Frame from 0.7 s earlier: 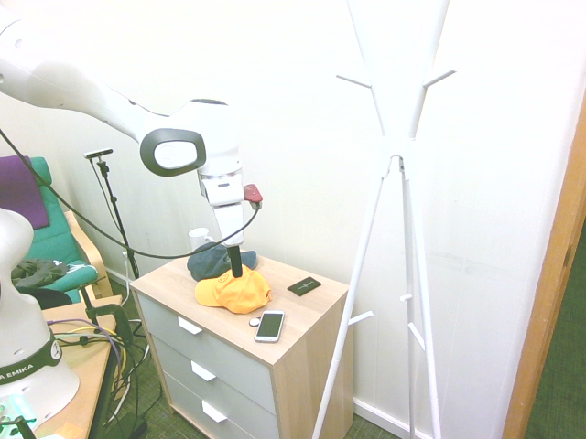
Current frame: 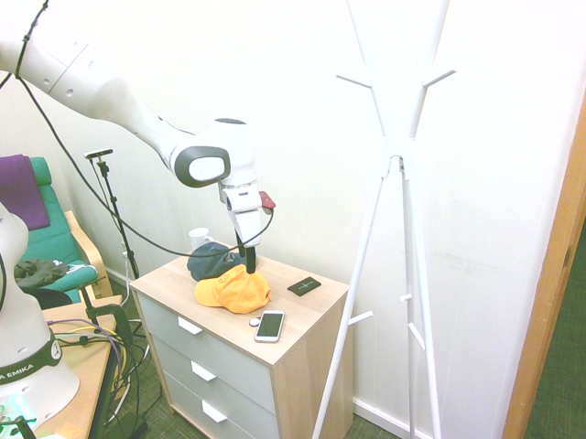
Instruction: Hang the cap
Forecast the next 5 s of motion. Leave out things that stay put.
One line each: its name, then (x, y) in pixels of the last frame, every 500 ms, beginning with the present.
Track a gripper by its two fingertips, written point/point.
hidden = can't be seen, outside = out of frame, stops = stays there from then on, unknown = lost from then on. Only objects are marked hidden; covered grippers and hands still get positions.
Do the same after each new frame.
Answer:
yellow cap: (234, 290) (234, 290) (234, 290) (235, 291) (236, 292) (242, 294) (247, 294) (262, 286) (279, 277) (288, 248) (290, 217)
gripper: (251, 267)/(244, 252) (249, 273)/(240, 261) (253, 274)/(243, 264) (254, 278)/(241, 269) (258, 281)/(243, 272) (257, 280)/(248, 275) (257, 279)/(252, 276) (267, 275)/(266, 275) (272, 257)/(272, 257) (278, 229)/(277, 229) (278, 191)/(278, 192)

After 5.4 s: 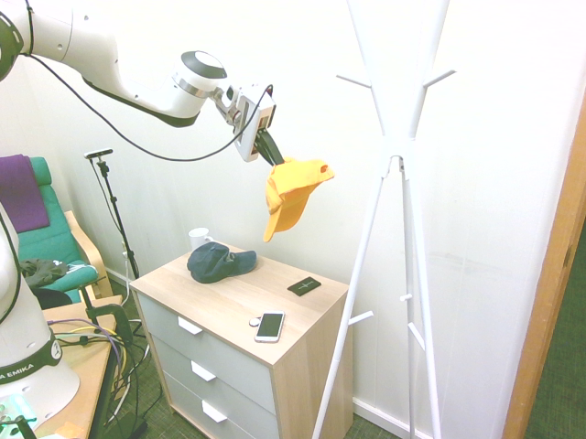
yellow cap: (294, 192) (306, 153) (308, 106) (310, 67) (319, 73) (326, 98) (329, 109) (332, 117) (336, 125) (344, 141) (343, 142)
gripper: (281, 165)/(281, 165) (290, 124)/(290, 124) (289, 78)/(289, 79) (289, 30)/(289, 31) (304, 34)/(304, 35) (310, 65)/(310, 66) (313, 88)/(312, 89) (312, 87)/(312, 90) (313, 78)/(310, 98) (314, 74)/(310, 105) (317, 76)/(311, 110)

